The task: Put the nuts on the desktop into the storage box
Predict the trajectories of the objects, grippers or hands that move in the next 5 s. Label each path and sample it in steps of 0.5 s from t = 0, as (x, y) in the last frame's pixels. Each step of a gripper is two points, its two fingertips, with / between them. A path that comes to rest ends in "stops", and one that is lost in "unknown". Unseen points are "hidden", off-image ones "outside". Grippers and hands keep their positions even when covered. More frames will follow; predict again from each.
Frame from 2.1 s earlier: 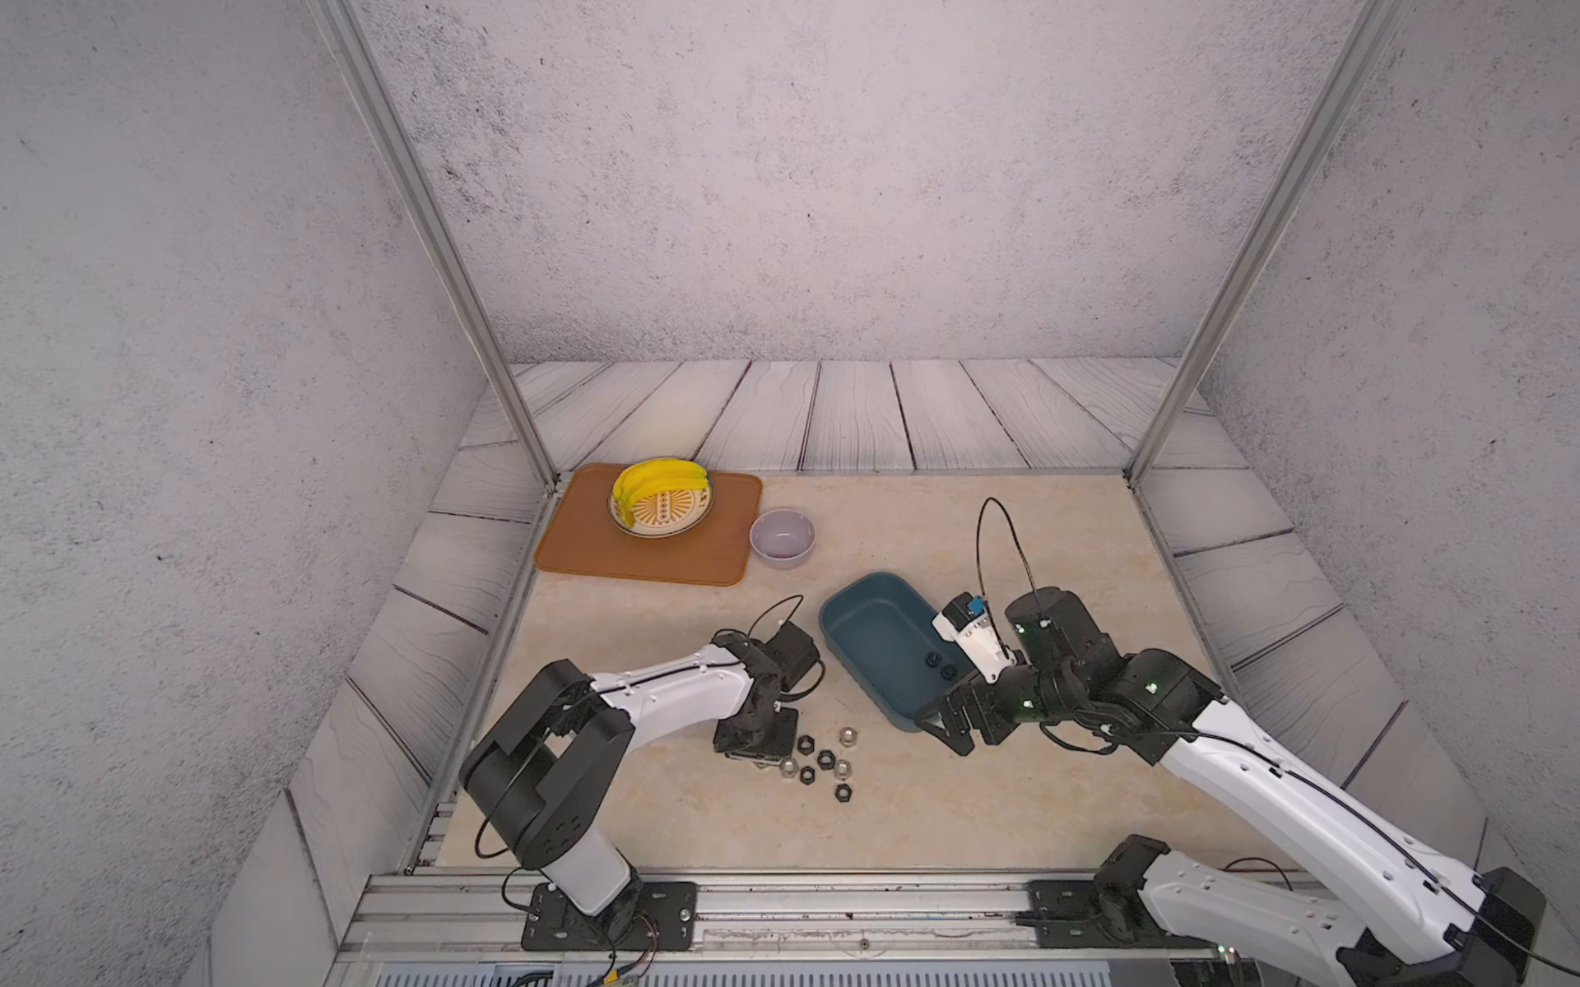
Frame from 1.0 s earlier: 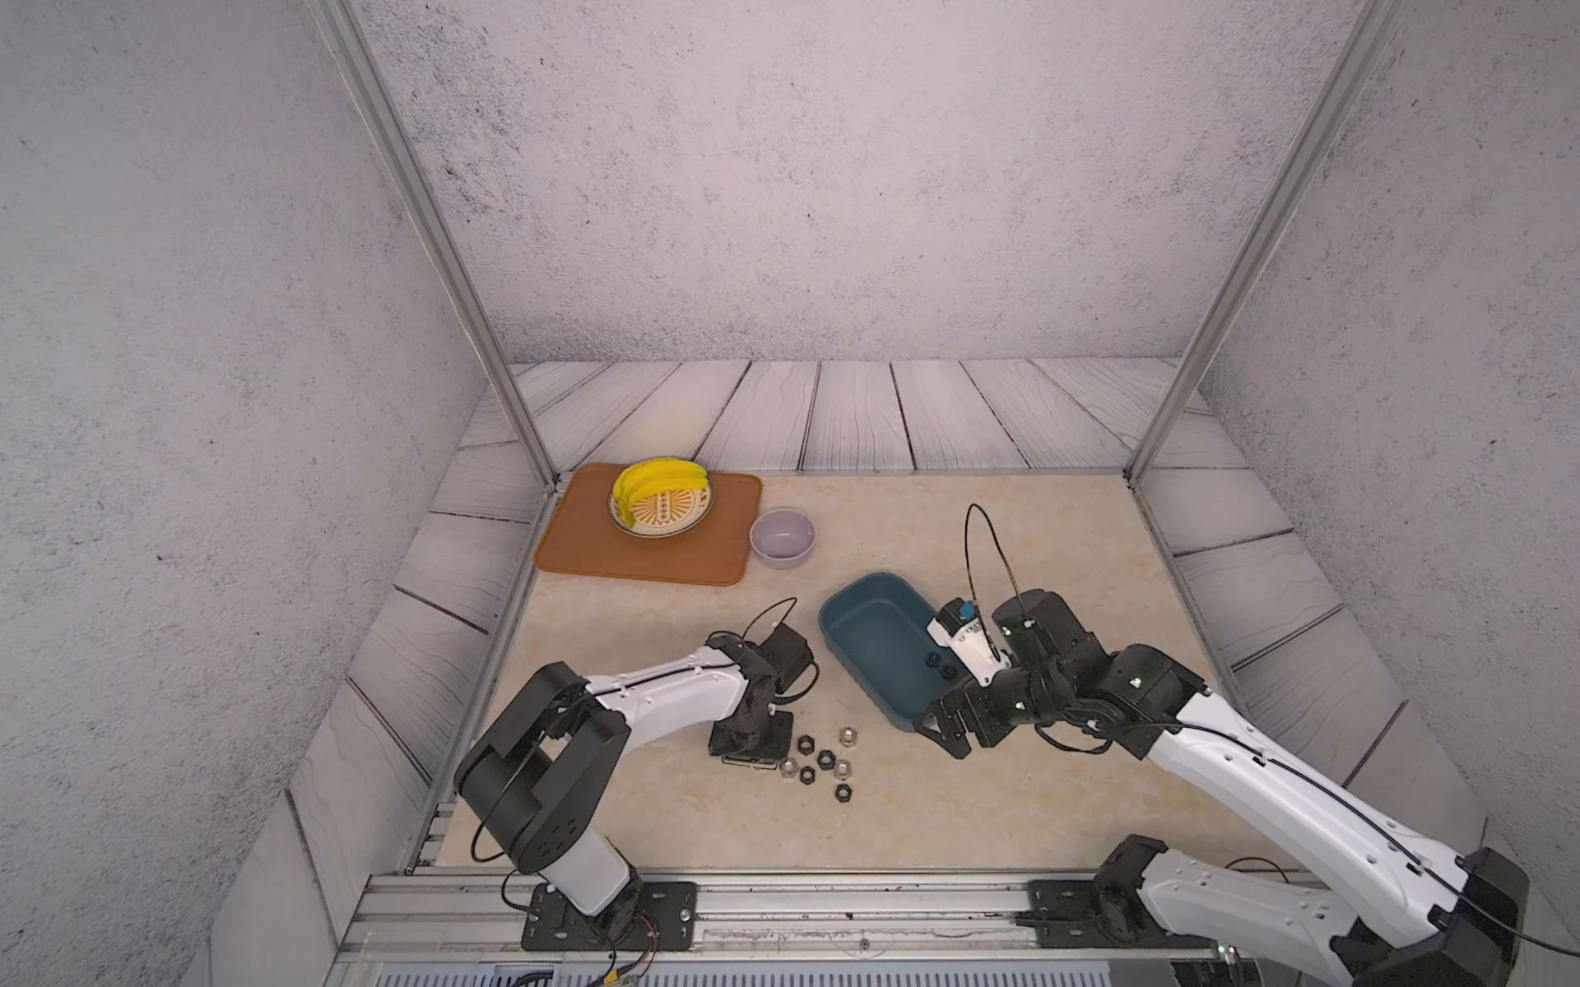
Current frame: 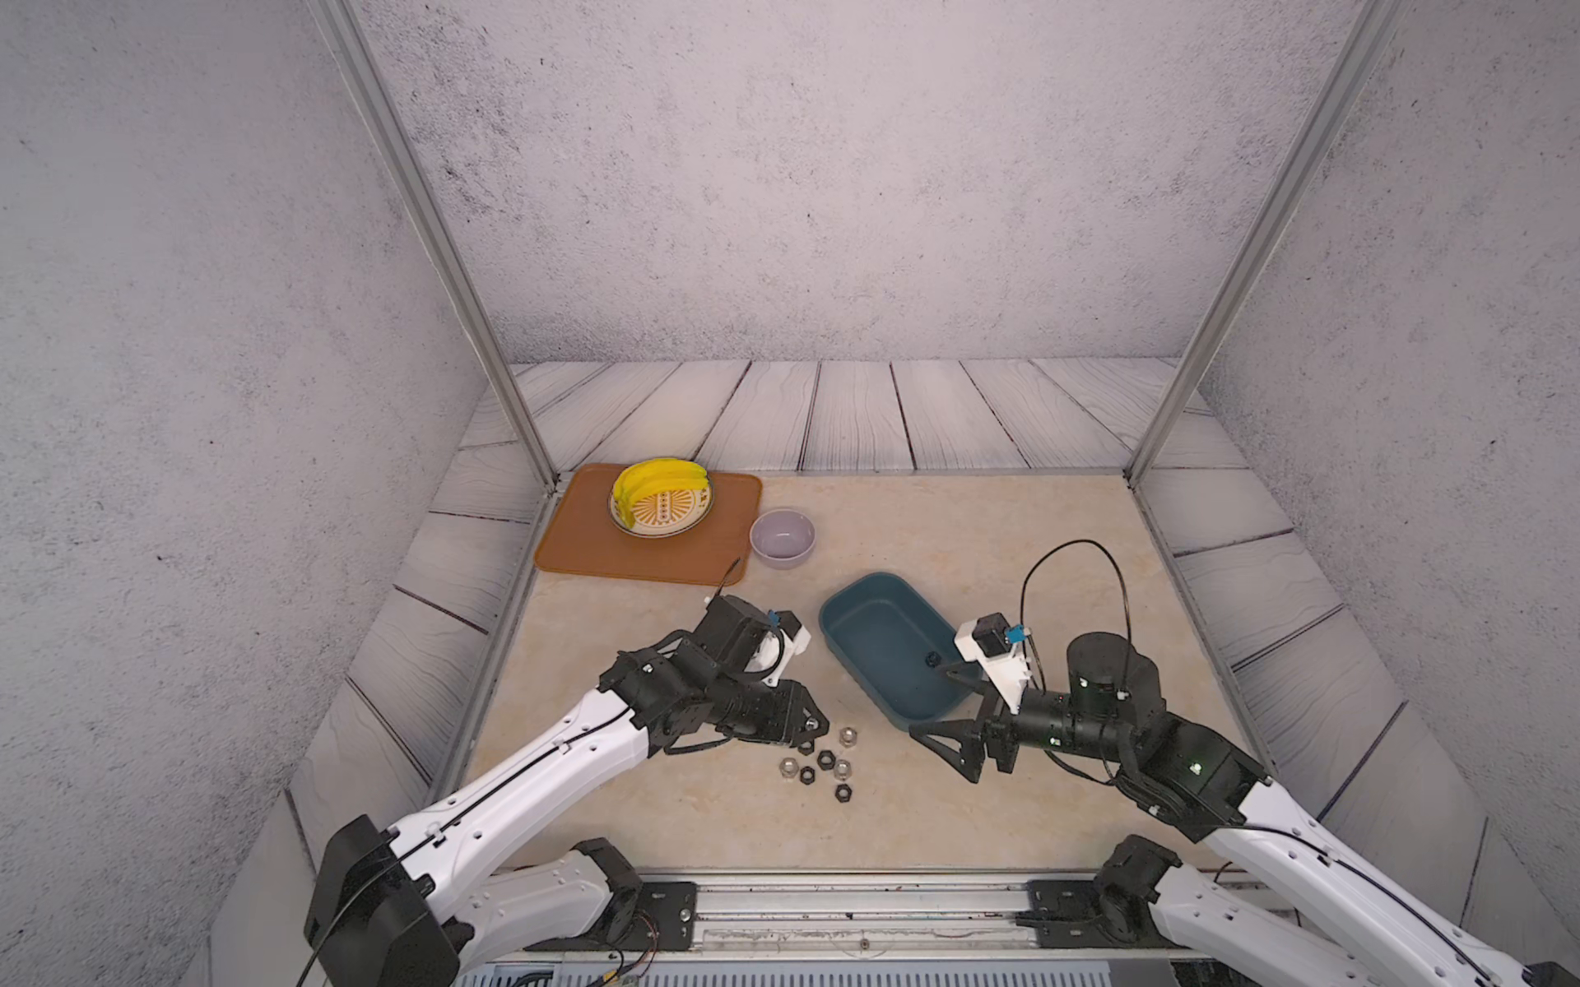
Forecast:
silver nut: (822, 728) (859, 708) (869, 706) (872, 706) (872, 706) (872, 706) (872, 706) (869, 706) hidden hidden hidden
robot's left gripper: (810, 726)/(826, 727) (850, 710)/(860, 709) (862, 701)/(870, 700) (864, 703)/(871, 702) (865, 704)/(871, 704) (865, 705)/(872, 705) (865, 705)/(872, 705) (859, 704)/(873, 703) (813, 705)/(850, 703) (768, 712)/(826, 716) (755, 720)/(817, 734)
robot's right gripper: (910, 731)/(937, 674) (889, 759)/(893, 672) (868, 742)/(874, 668) (865, 733)/(869, 681) (864, 723)/(867, 689) (863, 722)/(867, 686) (862, 717)/(864, 692) (860, 711)/(863, 688) (862, 693)/(870, 675) (906, 655)/(920, 646) (913, 652)/(928, 646)

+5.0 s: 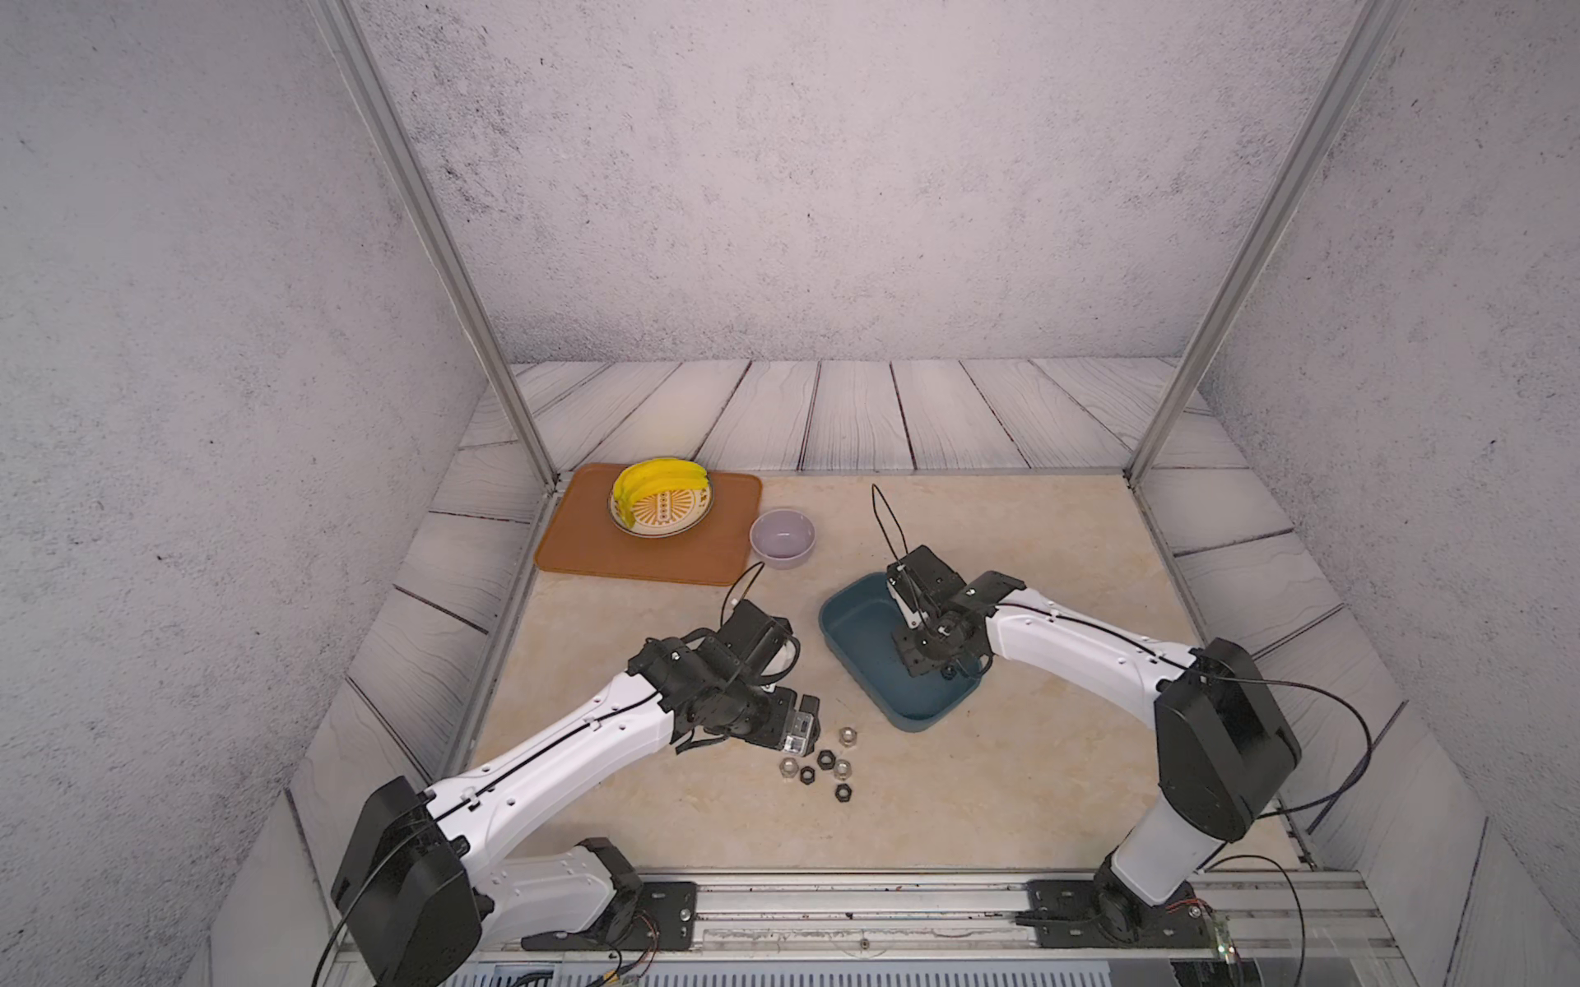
robot's left gripper: (754, 721)/(817, 735) (756, 724)/(818, 738) (758, 725)/(820, 738) (754, 722)/(817, 736) (745, 717)/(809, 731) (744, 734)/(805, 748) (760, 755)/(801, 767) (767, 759)/(804, 769) (770, 759)/(802, 768) (767, 762)/(796, 770) (770, 772)/(794, 778)
robot's right gripper: (913, 653)/(928, 646) (913, 669)/(927, 662) (910, 674)/(928, 665) (903, 670)/(931, 655) (908, 651)/(952, 633) (906, 724)/(953, 695) (894, 756)/(931, 720) stops

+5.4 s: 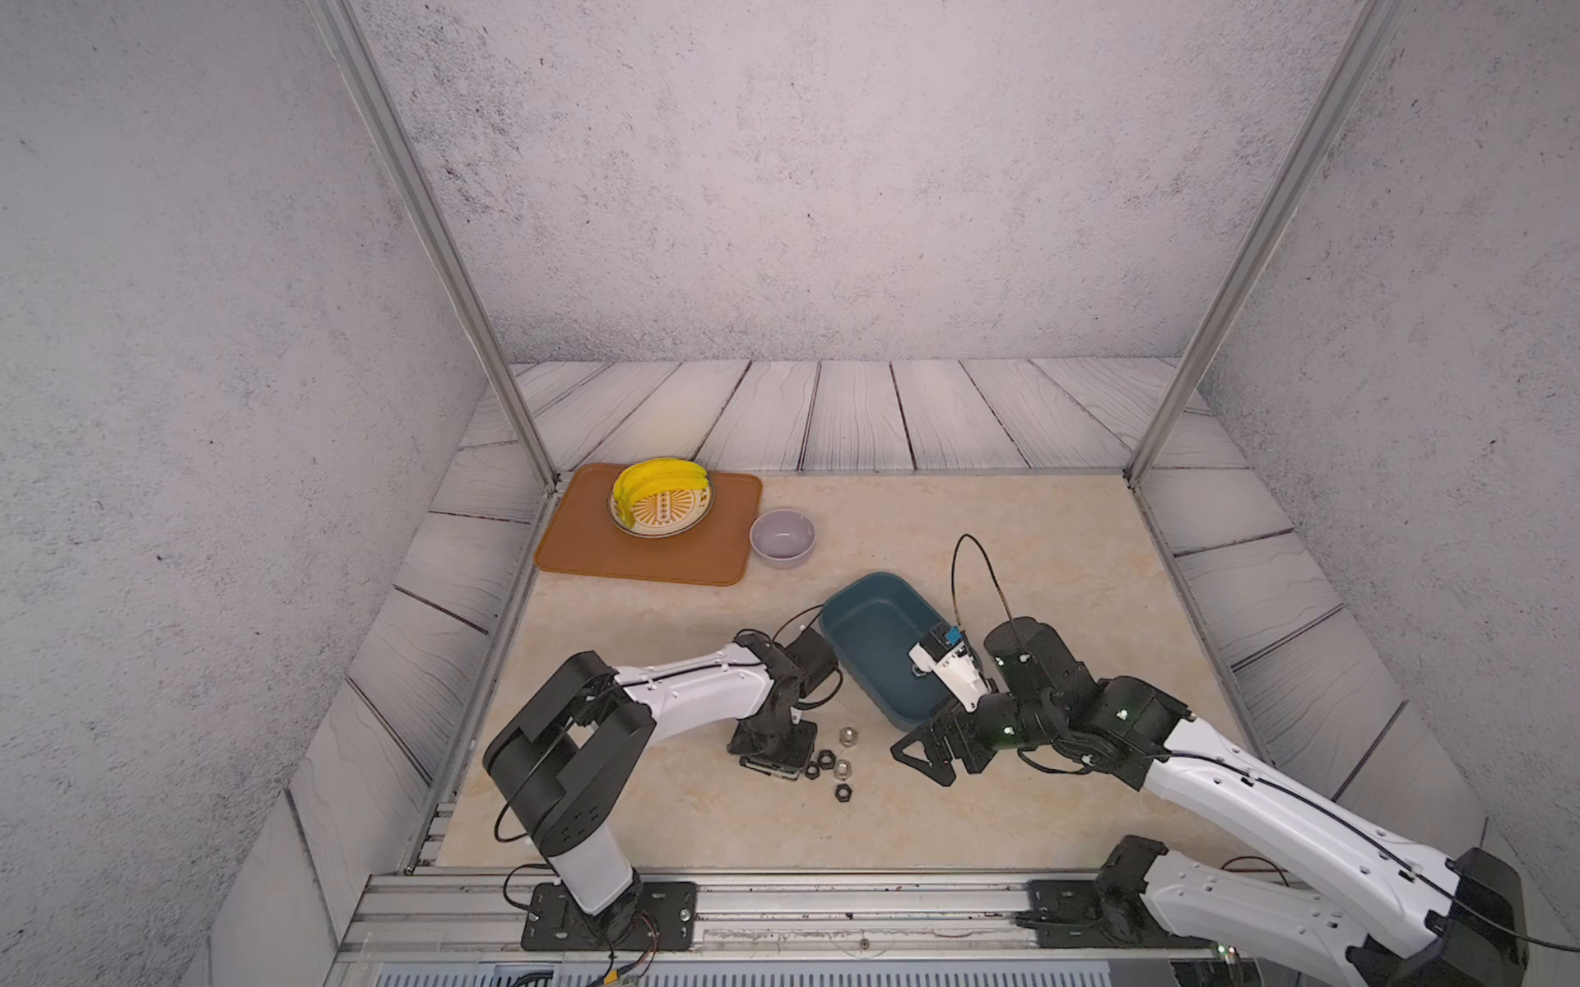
silver nut: (783, 767) (783, 767) hidden hidden hidden (889, 725) stops
robot's left gripper: (771, 772)/(794, 778) (771, 771)/(796, 778) (773, 772)/(792, 777) (795, 743)/(814, 747) (842, 721)/(857, 723) (878, 724)/(888, 725) (882, 729)/(891, 731) (884, 731)/(892, 732) (884, 731)/(892, 732) (886, 728)/(894, 729) (881, 725)/(905, 727)
robot's right gripper: (894, 753)/(932, 717) (895, 754)/(932, 716) (895, 754)/(933, 715) (897, 760)/(922, 711) (898, 779)/(903, 701) (889, 779)/(892, 686) (879, 758)/(886, 683) (879, 750)/(882, 697) (884, 746)/(887, 708) stops

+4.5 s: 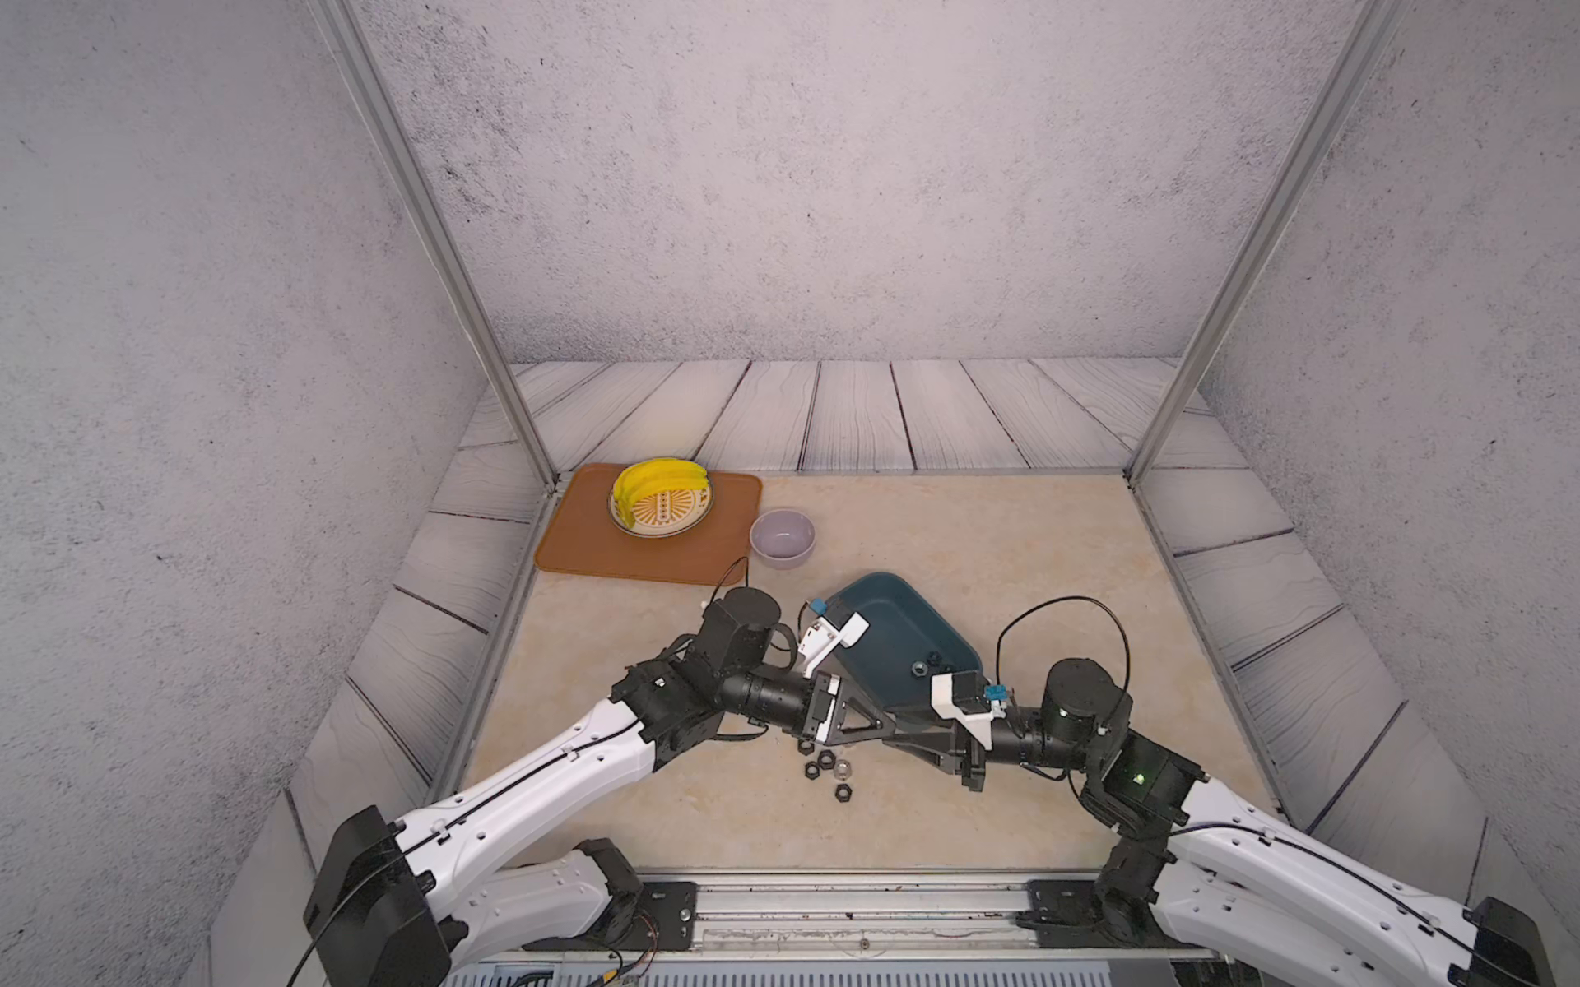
silver nut: (891, 728) (886, 725) (879, 686) (894, 671) hidden hidden hidden (906, 686) (906, 686) (906, 686) hidden
robot's left gripper: (886, 728)/(894, 729) (881, 725)/(905, 727) (811, 704)/(859, 700) (763, 725)/(823, 725) (755, 738)/(816, 740) (754, 741)/(815, 743) (753, 742)/(815, 745) (759, 741)/(819, 744) (766, 735)/(828, 749) (791, 737)/(850, 765) (813, 752)/(857, 783)
robot's right gripper: (883, 740)/(884, 716) (881, 739)/(883, 716) (876, 699)/(885, 684) (892, 676)/(905, 665) (899, 678)/(913, 669) (900, 696)/(913, 687) (899, 698)/(917, 686) (899, 679)/(920, 666) (901, 668)/(953, 634) (940, 695)/(991, 656) (947, 749)/(996, 730)

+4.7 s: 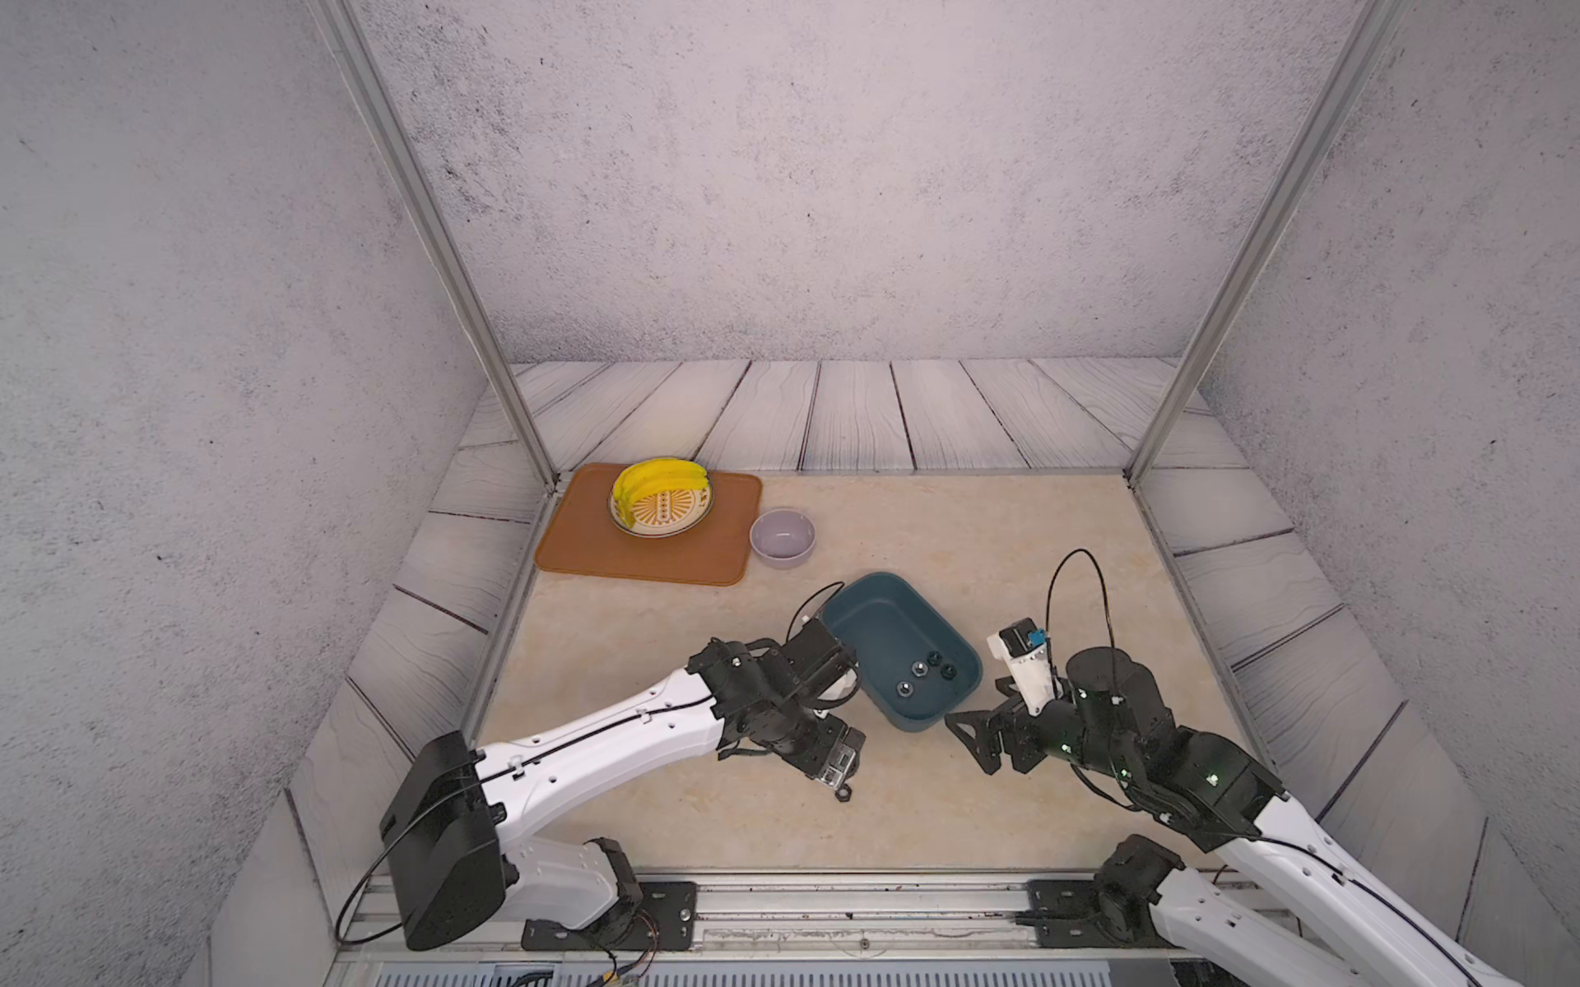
black nut: (842, 792) (842, 792) (842, 792) hidden hidden hidden hidden hidden hidden (899, 718) (899, 706)
robot's left gripper: (800, 740)/(854, 770) (820, 762)/(858, 794) (829, 784)/(857, 809) (835, 793)/(850, 807) (836, 793)/(849, 805) (847, 770)/(860, 781) (860, 754)/(873, 763) (879, 735)/(888, 743) (892, 724)/(900, 730) stops
robot's right gripper: (947, 719)/(997, 687) (947, 765)/(997, 751) (945, 766)/(995, 756) (949, 763)/(998, 754) (951, 762)/(1000, 753) (960, 740)/(1006, 720) (949, 781)/(963, 705) (925, 778)/(924, 693) (892, 749)/(891, 697) (893, 732)/(894, 705) (895, 730)/(895, 705)

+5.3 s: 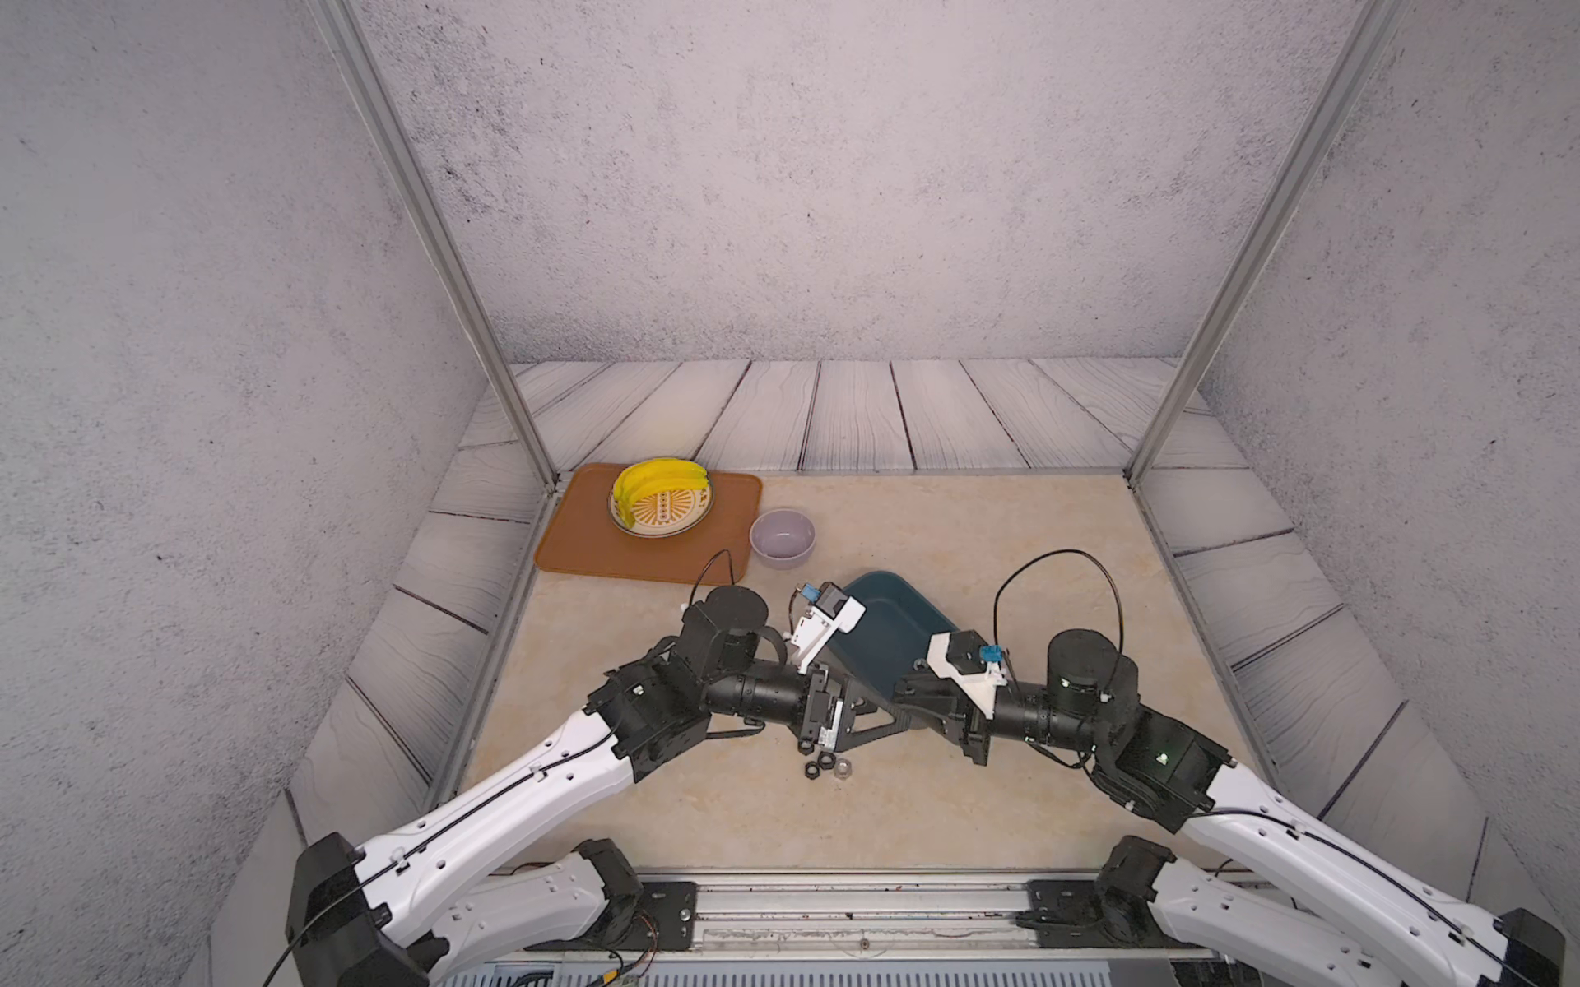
black nut: (899, 698) hidden hidden hidden hidden hidden hidden (918, 646) stops
robot's left gripper: (877, 703)/(908, 719) (816, 702)/(868, 714) (791, 712)/(849, 726) (787, 716)/(845, 730) (789, 720)/(847, 733) (790, 719)/(848, 733) (788, 720)/(846, 734) (780, 725)/(839, 739) (753, 729)/(817, 744) stops
robot's right gripper: (893, 701)/(898, 682) (907, 665)/(919, 655) (913, 651)/(927, 644) (924, 659)/(937, 653) (922, 654)/(935, 648) (920, 653)/(933, 647) (916, 656)/(937, 646) (913, 637)/(945, 624) (916, 646)/(972, 619) (931, 740)/(955, 668) (937, 788)/(942, 701)

